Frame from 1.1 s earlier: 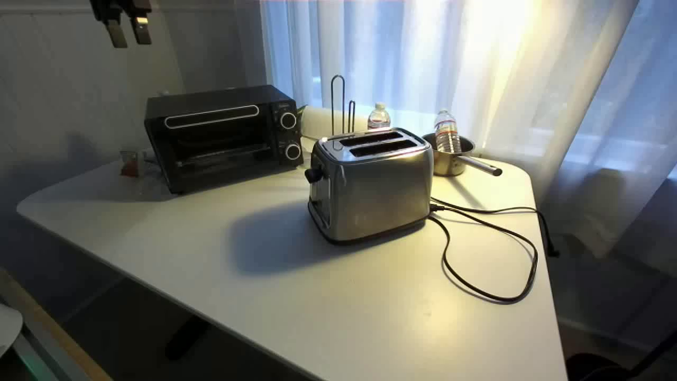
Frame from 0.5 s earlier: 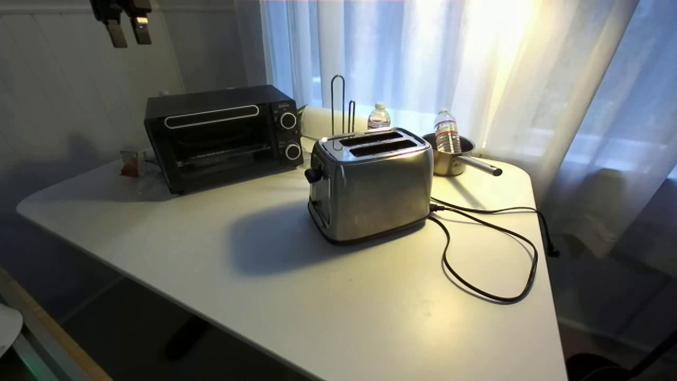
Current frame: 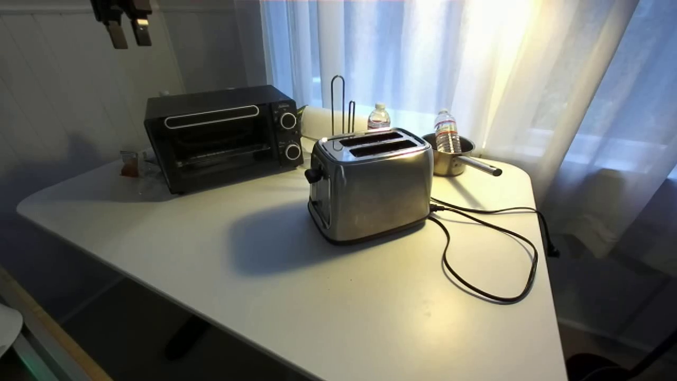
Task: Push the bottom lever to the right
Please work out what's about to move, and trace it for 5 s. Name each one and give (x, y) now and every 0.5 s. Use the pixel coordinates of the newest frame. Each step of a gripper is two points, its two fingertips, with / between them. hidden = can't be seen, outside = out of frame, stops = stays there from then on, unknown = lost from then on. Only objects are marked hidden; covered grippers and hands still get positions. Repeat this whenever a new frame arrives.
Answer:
gripper: (145, 45)/(124, 48) (163, 86)/(149, 81) (202, 143)/(193, 129) (224, 172)/(220, 159) (254, 195)/(251, 177) (255, 197)/(253, 179) (275, 200)/(270, 180) (295, 211)/(286, 190) (308, 216)/(296, 196) (315, 217)/(302, 197) (318, 223)/(306, 203)

